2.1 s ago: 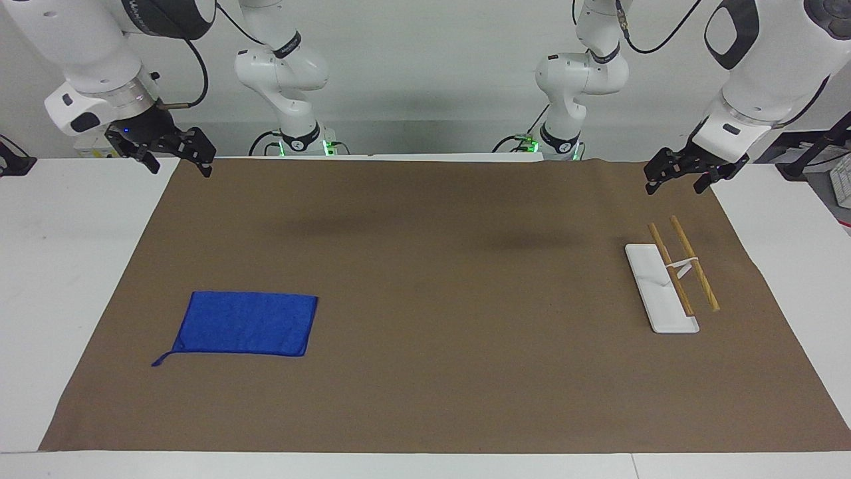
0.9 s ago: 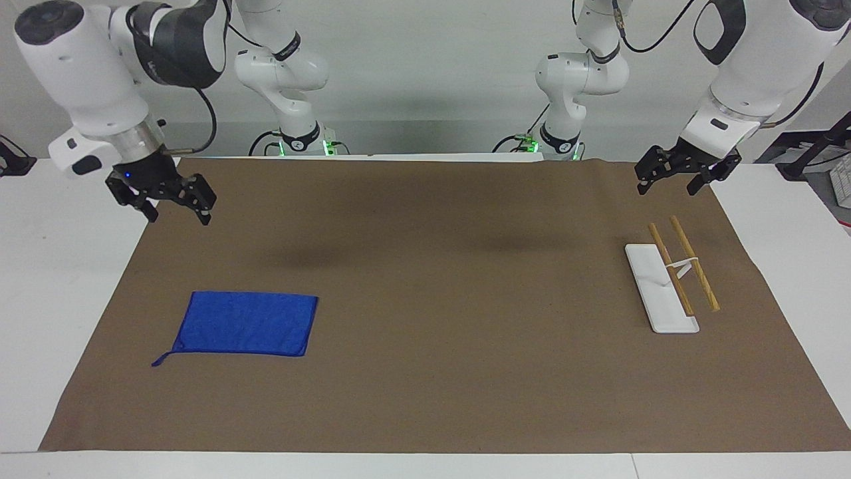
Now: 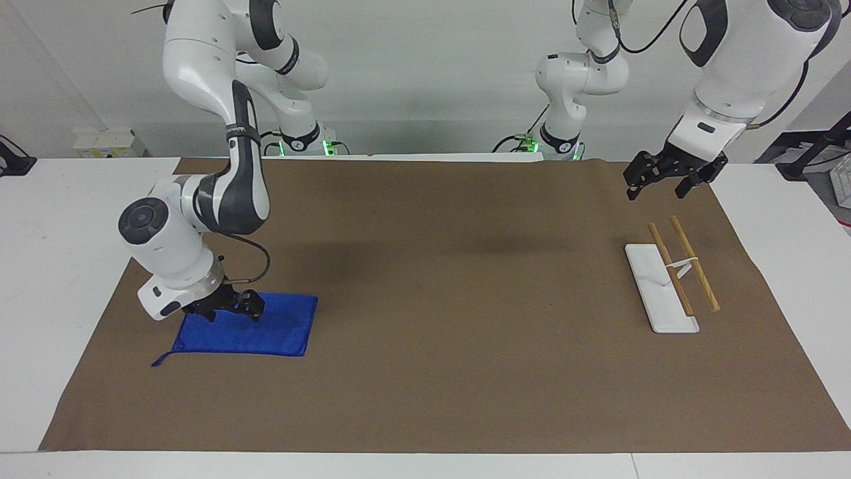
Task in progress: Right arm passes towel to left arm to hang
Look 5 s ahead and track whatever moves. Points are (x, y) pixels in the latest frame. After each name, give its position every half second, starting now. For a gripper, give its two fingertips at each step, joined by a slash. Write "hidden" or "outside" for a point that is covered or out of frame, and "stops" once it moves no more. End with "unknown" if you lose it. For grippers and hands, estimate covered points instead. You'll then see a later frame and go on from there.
blue towel: (246, 323) (246, 323) (246, 323) (247, 325) (260, 315) (314, 272) (402, 234) (470, 219) (499, 214) stops
robot's left gripper: (634, 196)/(679, 194) (628, 196)/(671, 191) (625, 195)/(668, 189) (624, 194)/(667, 189) (625, 195)/(665, 189) (617, 198)/(653, 184) (603, 205)/(615, 177) (577, 204)/(573, 170) (550, 217)/(546, 185) (545, 226)/(540, 194) (541, 223)/(536, 193)
robot's right gripper: (214, 318)/(255, 319) (227, 322)/(263, 323) (232, 323)/(265, 324) (241, 325)/(261, 325) (252, 312)/(253, 312) (312, 260)/(313, 260) (400, 231)/(401, 232) (471, 222)/(471, 222) (488, 215)/(489, 215) stops

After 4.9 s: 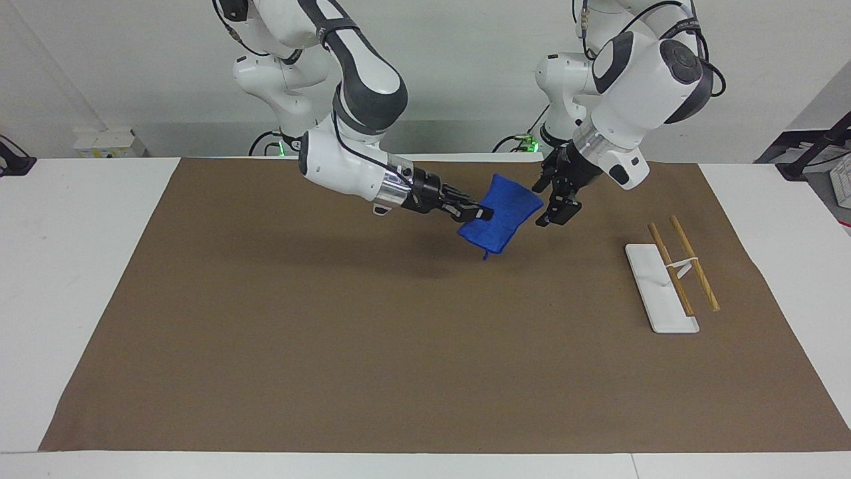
blue towel: (500, 214) (499, 214) (498, 214) (500, 214) (502, 216) (543, 241) (576, 243) (629, 247) (675, 252) (698, 259) (696, 264)
robot's left gripper: (542, 224)/(537, 193) (529, 223)/(525, 194) (523, 222)/(520, 199) (520, 213)/(520, 209) (524, 212)/(524, 211) (554, 219)/(554, 218) (595, 223)/(595, 223) (646, 226)/(646, 226) (701, 233)/(701, 233) (746, 238)/(745, 238) (742, 247)/(741, 246)
robot's right gripper: (491, 214)/(491, 215) (491, 214)/(491, 215) (491, 215)/(491, 215) (491, 215)/(491, 215) (490, 214)/(492, 216) (450, 225)/(472, 234) (333, 262)/(370, 266) (200, 209)/(248, 214) (134, 130)/(187, 134) (138, 142)/(190, 146) (139, 142)/(190, 146)

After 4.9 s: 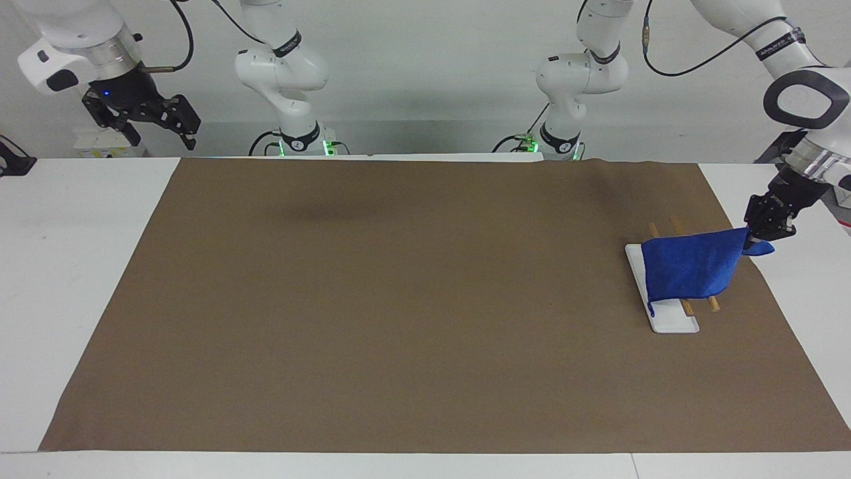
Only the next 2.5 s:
blue towel: (697, 263) (692, 265) (682, 271) (674, 275) stops
robot's left gripper: (744, 246)/(743, 246) (739, 247)/(738, 246) (739, 248)/(740, 242) (733, 252)/(751, 237) (690, 247)/(726, 238) (675, 225)/(714, 218)

